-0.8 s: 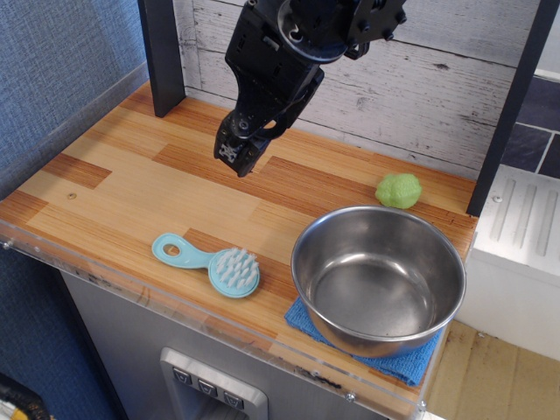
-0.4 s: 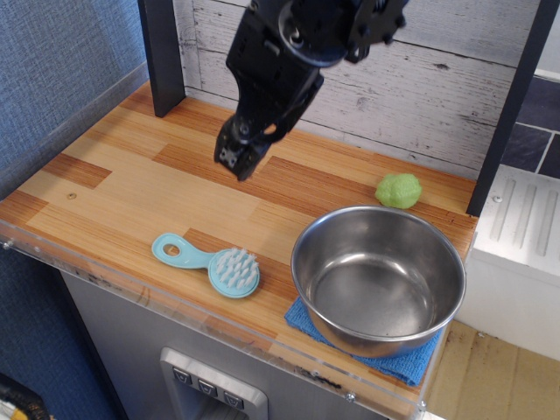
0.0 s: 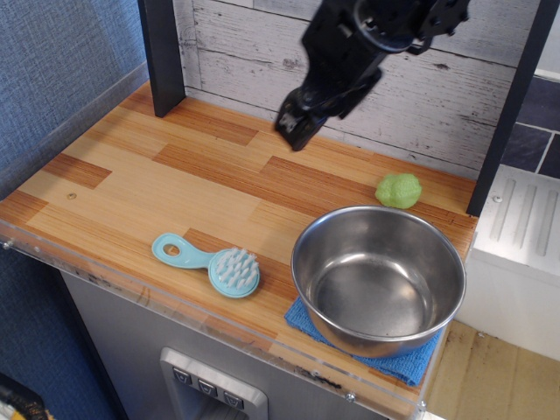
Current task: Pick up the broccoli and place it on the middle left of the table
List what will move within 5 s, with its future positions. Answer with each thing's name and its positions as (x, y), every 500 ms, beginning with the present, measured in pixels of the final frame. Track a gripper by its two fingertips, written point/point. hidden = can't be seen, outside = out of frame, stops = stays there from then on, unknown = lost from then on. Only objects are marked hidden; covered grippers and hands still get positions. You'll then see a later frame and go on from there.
green toy broccoli: (399, 191) (399, 191) (399, 191) (388, 180) (371, 162) (353, 144) (300, 127) (204, 118) (146, 136) (150, 159) (155, 172)
black robot gripper: (295, 148)/(303, 139) (328, 164)/(359, 157) (362, 180)/(415, 175) (365, 179)/(425, 174) (347, 166)/(403, 161) (330, 153)/(382, 147) (277, 140)/(328, 132) (182, 135)/(233, 121) (127, 156)/(175, 137) (134, 176)/(177, 159) (144, 191)/(188, 169)

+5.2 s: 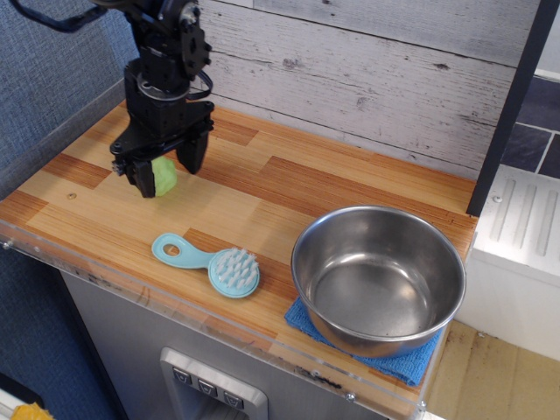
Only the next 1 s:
black robot gripper: (148, 196)/(193, 172) (141, 195)/(189, 171) (124, 156)/(178, 133)

